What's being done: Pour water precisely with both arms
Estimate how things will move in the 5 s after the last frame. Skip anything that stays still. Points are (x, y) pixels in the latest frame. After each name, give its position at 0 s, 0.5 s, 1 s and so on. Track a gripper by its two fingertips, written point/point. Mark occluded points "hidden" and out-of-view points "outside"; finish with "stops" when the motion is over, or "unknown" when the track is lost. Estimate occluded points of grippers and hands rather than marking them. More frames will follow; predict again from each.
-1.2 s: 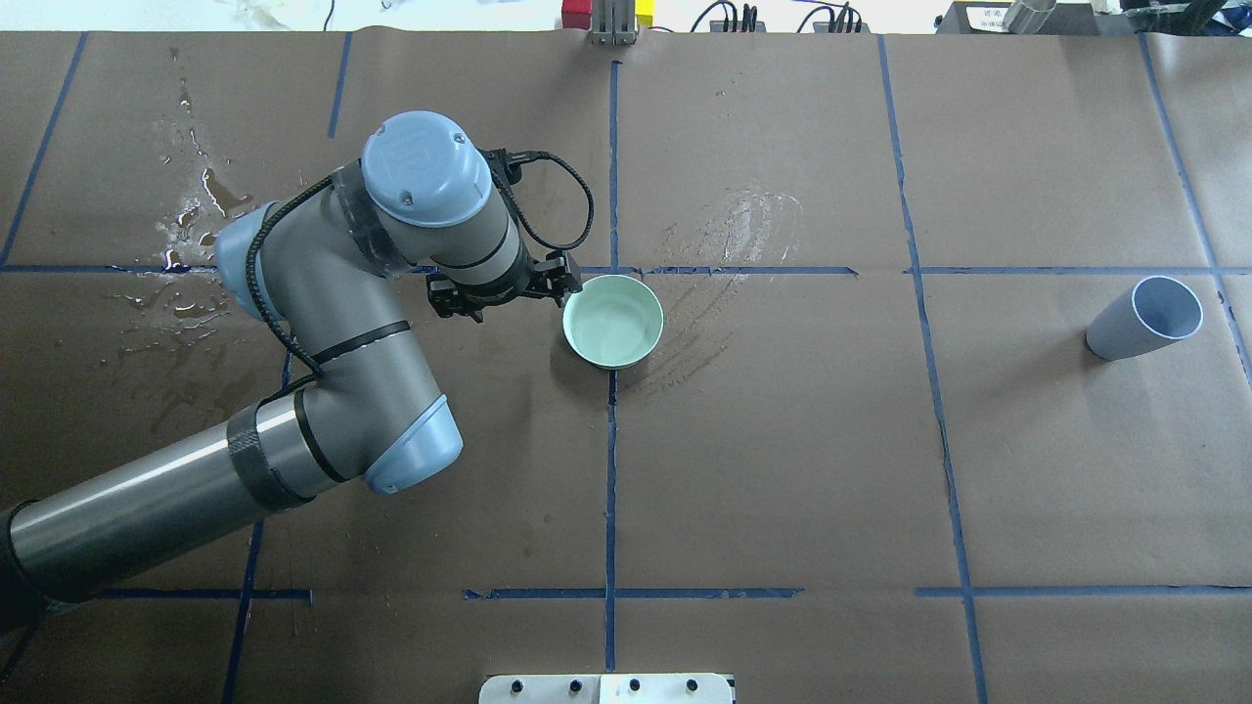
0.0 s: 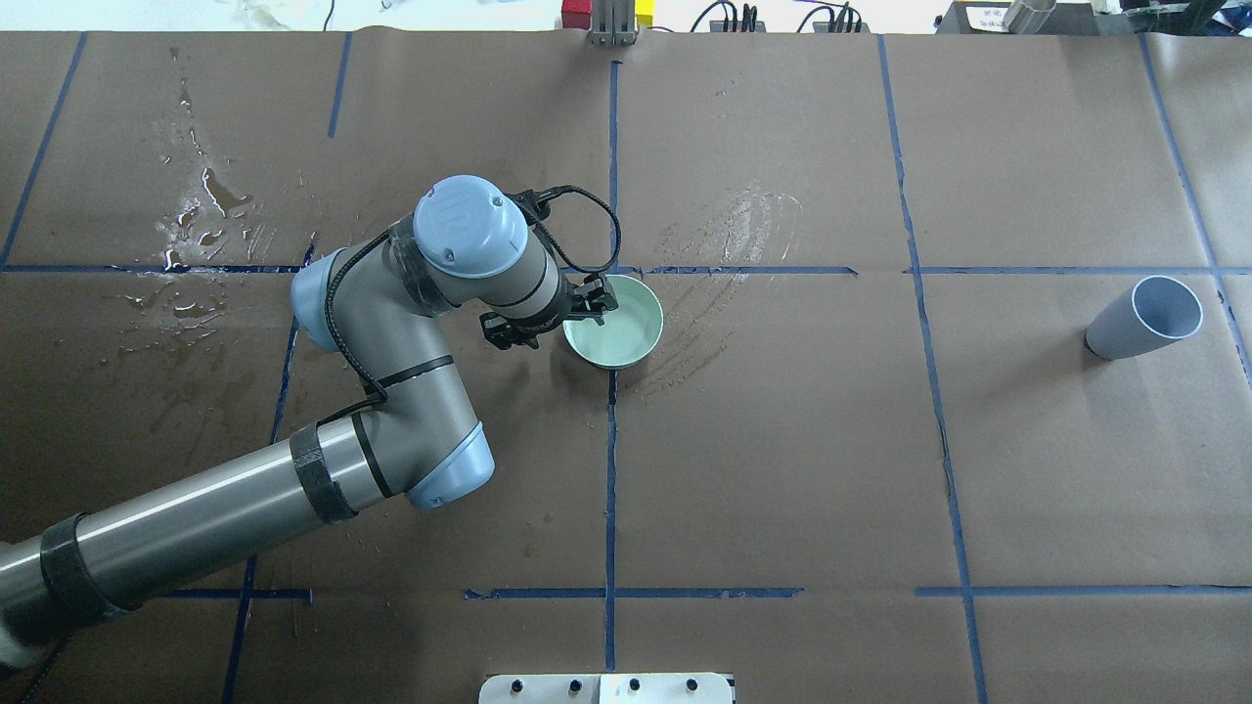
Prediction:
pale green bowl: (612, 321) (613, 321) (614, 321) (580, 302) (476, 268) (305, 252) (150, 281) (106, 319) (102, 326) (114, 341) (130, 348)
robot's left gripper: (536, 341)/(594, 321) (555, 349)/(588, 338) (570, 342)/(572, 342) (547, 323)/(549, 323) (440, 286)/(442, 286) (264, 259)/(266, 258) (106, 287)/(108, 287) (64, 323)/(66, 323) (63, 333)/(65, 333) (77, 346)/(78, 346) (85, 350)/(90, 350)

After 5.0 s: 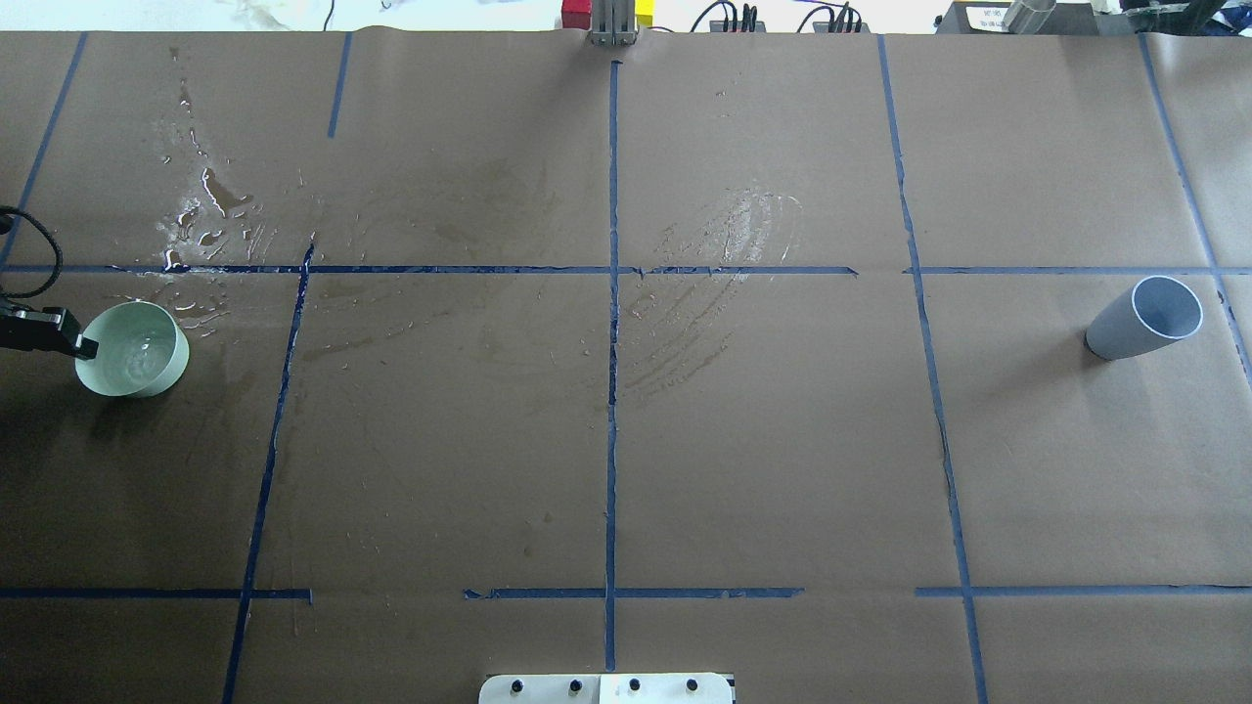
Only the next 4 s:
robot's left gripper: (85, 350)/(90, 350) (76, 345)/(106, 343) (33, 323)/(91, 325) outside outside outside outside stops

